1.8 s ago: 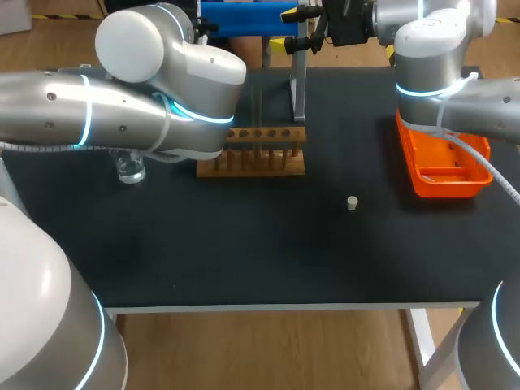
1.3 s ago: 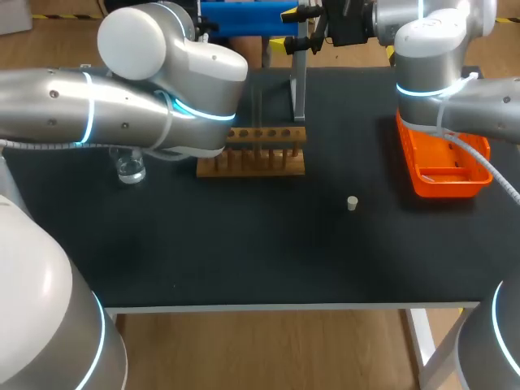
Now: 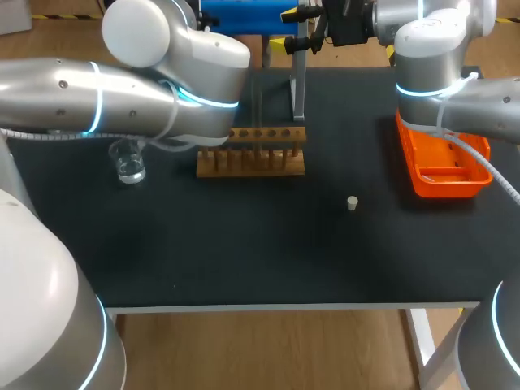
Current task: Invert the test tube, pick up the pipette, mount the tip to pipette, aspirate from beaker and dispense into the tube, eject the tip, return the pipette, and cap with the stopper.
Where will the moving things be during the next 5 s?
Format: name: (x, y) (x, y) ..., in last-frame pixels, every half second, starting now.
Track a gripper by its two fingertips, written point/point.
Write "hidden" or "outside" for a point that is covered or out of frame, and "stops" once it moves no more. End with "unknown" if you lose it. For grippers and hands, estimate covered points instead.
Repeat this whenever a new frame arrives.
robot's left gripper: (191, 16)/(201, 16) (190, 19)/(201, 20) (178, 15)/(214, 15) (182, 2)/(221, 5) outside/(223, 10) (205, 8)/(233, 32) (224, 31)/(237, 58) (236, 47)/(239, 73) (242, 58)/(249, 85) (247, 72)/(255, 98) (256, 78)/(262, 104)

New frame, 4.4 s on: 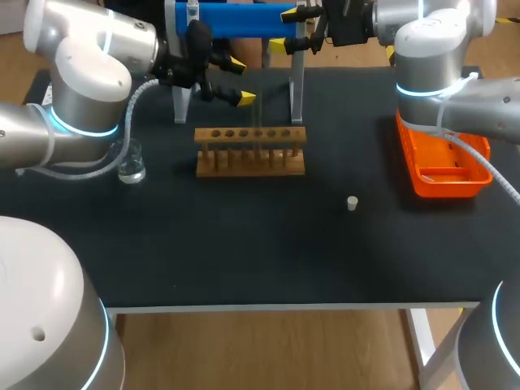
robot's left gripper: (246, 70)/(254, 96) (254, 77)/(260, 103) (261, 85)/(269, 110) (264, 92)/(273, 118) (265, 98)/(273, 123) stops
robot's right gripper: (269, 44)/(278, 20) (269, 44)/(278, 20) (269, 44)/(278, 20) (269, 44)/(278, 20) (269, 44)/(278, 20) (269, 44)/(278, 20) (269, 44)/(278, 20) (269, 44)/(278, 20) (268, 44)/(278, 20) (309, 61)/(317, 35) (361, 119)/(368, 92)

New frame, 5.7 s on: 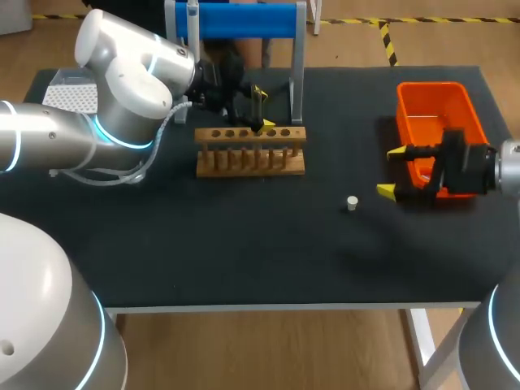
robot's right gripper: (376, 187)/(385, 157) (367, 210)/(378, 180) (358, 216)/(370, 188) (349, 219)/(362, 191) (344, 218)/(357, 191) (341, 215)/(356, 191) (342, 210)/(352, 195) (343, 209)/(352, 196) stops

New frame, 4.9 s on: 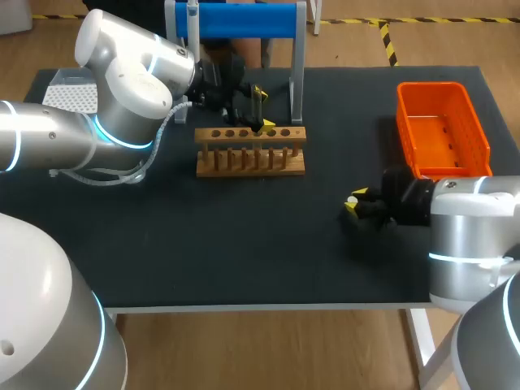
small white stopper: (352, 203) (349, 184) (347, 165) (344, 145) (329, 110) (308, 91) (284, 81) (271, 76) (267, 76) (263, 77) (261, 78)
robot's right gripper: (344, 206)/(351, 198) (345, 204)/(348, 199) (342, 181)/(345, 176) (339, 147)/(341, 141) (325, 111)/(325, 105) (302, 92)/(303, 86) (279, 85)/(278, 79) (267, 79)/(266, 73) (263, 79)/(262, 73) (258, 79)/(258, 74) (256, 81)/(256, 76)

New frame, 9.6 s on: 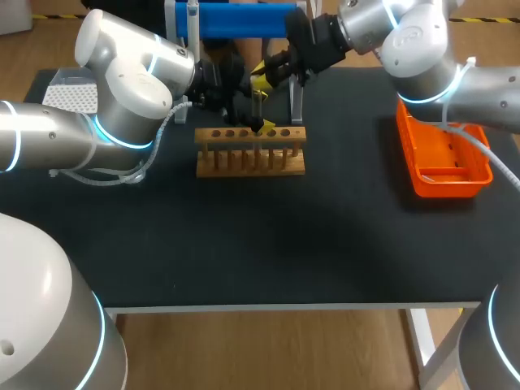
robot's right gripper: (251, 85)/(250, 80) (251, 84)/(250, 79) (250, 84)/(250, 79) (251, 87)/(251, 81) (251, 87)/(251, 82) (252, 90)/(251, 85) (255, 99)/(254, 85) (264, 96)/(263, 70) (271, 89)/(269, 69) (264, 79)/(264, 77) (258, 78)/(258, 78)

